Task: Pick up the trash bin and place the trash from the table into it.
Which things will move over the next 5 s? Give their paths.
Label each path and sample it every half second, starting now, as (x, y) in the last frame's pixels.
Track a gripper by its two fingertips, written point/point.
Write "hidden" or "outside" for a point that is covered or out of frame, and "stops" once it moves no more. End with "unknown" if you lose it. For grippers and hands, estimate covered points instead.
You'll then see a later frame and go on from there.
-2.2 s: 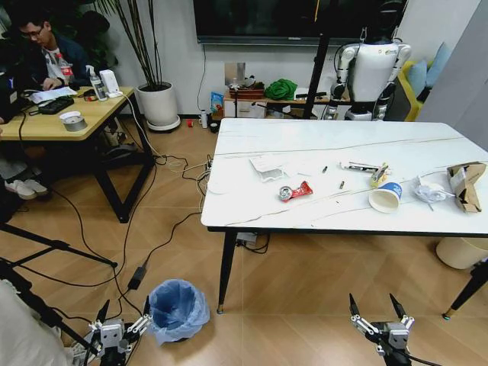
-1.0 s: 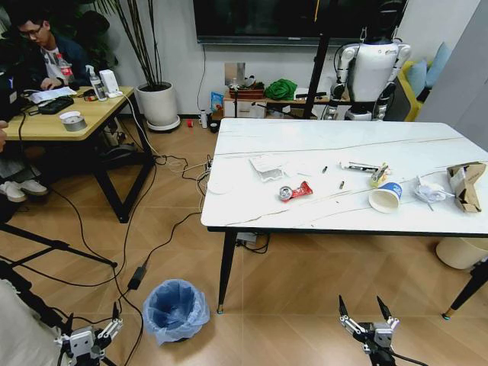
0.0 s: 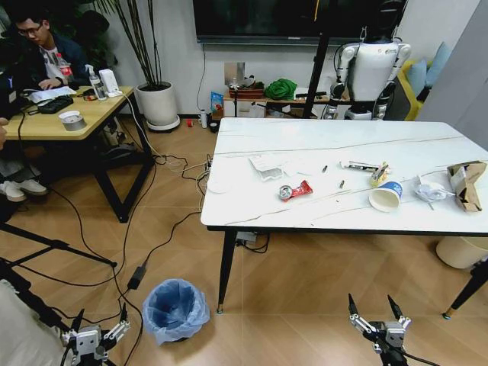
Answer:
trash bin with blue liner: (176, 311) (175, 309) (174, 307) (173, 305) (171, 303) (171, 301) (170, 299) (169, 297) (167, 295) (166, 293) (165, 290)
white round plastic lid: (220, 185) (219, 181) (218, 175) (218, 169) (218, 164) (217, 159) (217, 153) (216, 147) (216, 141) (216, 135) (215, 128)
robot's left gripper: (86, 312)/(123, 306) (89, 313)/(126, 307) (91, 316)/(128, 310) (90, 317)/(127, 310) (89, 316)/(126, 309) (89, 317)/(126, 310) (91, 318)/(128, 312) (91, 318)/(128, 312) (93, 319)/(129, 312) (93, 320)/(130, 314) (97, 321)/(133, 315)

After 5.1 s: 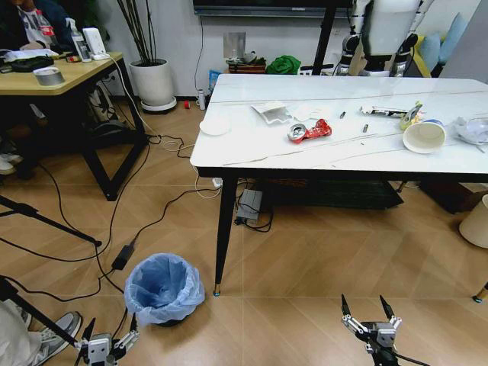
white round plastic lid: (215, 127) (214, 120) (214, 113) stops
robot's left gripper: (97, 321)/(133, 316) (100, 322)/(135, 316) (96, 319)/(132, 314) (85, 304)/(121, 300) (84, 292)/(119, 285) (92, 293)/(124, 284) (92, 284)/(121, 274) (112, 286)/(139, 276) (113, 291)/(138, 279) (125, 287)/(137, 282) (133, 290)/(133, 290)
robot's right gripper: (378, 298)/(345, 298) (379, 297)/(347, 298) (381, 299)/(348, 300) (421, 291)/(385, 292) (436, 286)/(398, 285) (404, 265)/(367, 265) (383, 273)/(348, 275) stops

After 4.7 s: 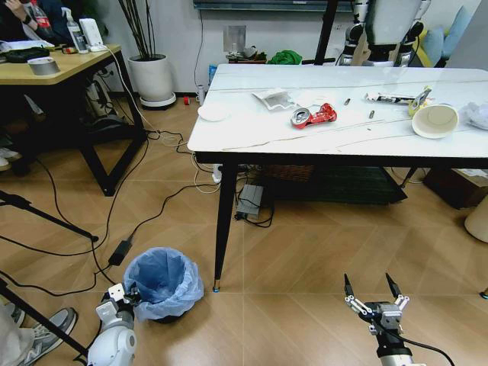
trash bin with blue liner: (162, 285) (164, 288) (165, 296) (175, 298) (189, 307) (183, 312) (196, 317) (205, 318) (214, 319) stops
white round plastic lid: (213, 112) (213, 112) (213, 112) (213, 112) (213, 112) (213, 112) (213, 112) (213, 112) (213, 112) (214, 117) (215, 123)
robot's left gripper: (129, 287)/(135, 285) (133, 291)/(133, 291) (130, 295)/(130, 295) (140, 291)/(140, 291) (153, 293)/(153, 293) (149, 290)/(149, 290) (163, 288)/(164, 288) (173, 287)/(173, 287) (181, 289)/(181, 289) stops
robot's right gripper: (383, 276)/(348, 278) (383, 276)/(348, 277) (382, 276)/(347, 278) (389, 281)/(353, 283) (402, 285)/(365, 287) (426, 288)/(385, 287) (436, 286)/(394, 286) (430, 288)/(389, 289) (427, 294)/(386, 295) stops

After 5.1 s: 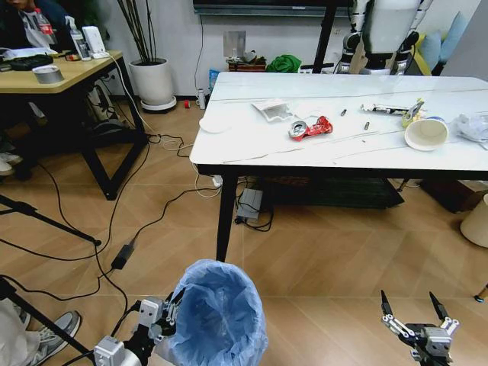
trash bin with blue liner: (217, 320) (217, 320) (218, 320) (218, 322) (218, 325) (218, 327) (220, 326) (222, 327) stops
white round plastic lid: (215, 124) (215, 132) (216, 139) (216, 145) (216, 151) (217, 157) (217, 162) (218, 167) (218, 173) (219, 178) (219, 183)
robot's left gripper: (183, 290)/(183, 290) (182, 292)/(182, 292) (183, 291)/(183, 291) (184, 292)/(184, 292) (184, 293)/(184, 293) (187, 298)/(187, 298) stops
robot's right gripper: (427, 294)/(386, 294) (424, 293)/(383, 294) (424, 292)/(384, 293) (424, 291)/(383, 293) (422, 290)/(381, 292) (423, 288)/(382, 291) (424, 290)/(383, 292) (425, 289)/(384, 291) (418, 287)/(378, 292) (406, 285)/(368, 293) (406, 285)/(368, 294)

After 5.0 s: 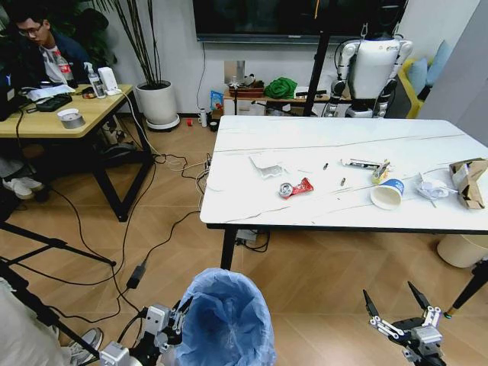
trash bin with blue liner: (224, 328) (224, 328) (224, 328) (222, 326) (215, 319) (206, 312) (198, 311) (185, 312) (179, 312) (177, 311) (174, 311)
white round plastic lid: (219, 183) (219, 187) (219, 191) (220, 195) stops
robot's left gripper: (190, 299)/(191, 299) (190, 299)/(190, 299) (190, 299)/(190, 300) (187, 297)/(187, 297) (179, 294)/(179, 295) (171, 286)/(171, 286) (164, 286)/(164, 286) (145, 292)/(145, 292) (142, 292)/(142, 292) (133, 293)/(133, 293) (136, 290)/(136, 290)
robot's right gripper: (406, 285)/(368, 294) (413, 283)/(375, 285) (411, 283)/(373, 286) (410, 283)/(372, 286) (411, 278)/(372, 281) (405, 262)/(366, 265) (396, 249)/(360, 252) (364, 225)/(335, 232) (339, 205)/(313, 215) (289, 191)/(266, 203) (268, 182)/(246, 195)

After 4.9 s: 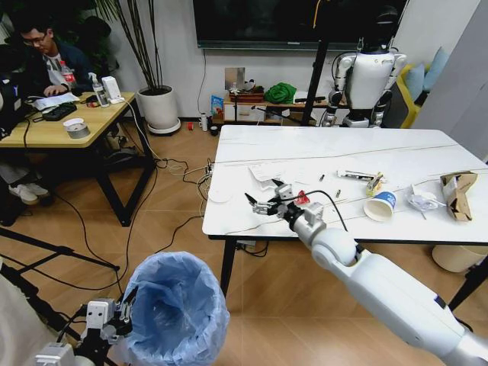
trash bin with blue liner: (175, 311) (174, 311) (173, 311) (173, 310) (173, 311) (174, 311) (175, 310) (175, 310) (175, 309) (180, 308) (184, 306)
white round plastic lid: (220, 195) (220, 195) (220, 195) (220, 195) (220, 195) (220, 195) (220, 195) (220, 195) (223, 194) (239, 189) (255, 185)
robot's left gripper: (136, 290)/(136, 290) (134, 291)/(135, 291) (132, 290)/(132, 290) (132, 290)/(132, 290) (132, 291)/(132, 291) (133, 291)/(133, 291) (133, 290)/(133, 290) (133, 289)/(133, 289) (134, 289)/(134, 289) (139, 287)/(139, 287) (145, 286)/(145, 286)
robot's right gripper: (272, 181)/(249, 194) (246, 186)/(225, 200) (223, 186)/(201, 199) (214, 186)/(193, 199) (222, 191)/(202, 202) (223, 194)/(202, 204) (225, 195)/(205, 205) (224, 198)/(208, 206) (219, 199)/(214, 202) (229, 199)/(228, 199) (255, 190)/(254, 190)

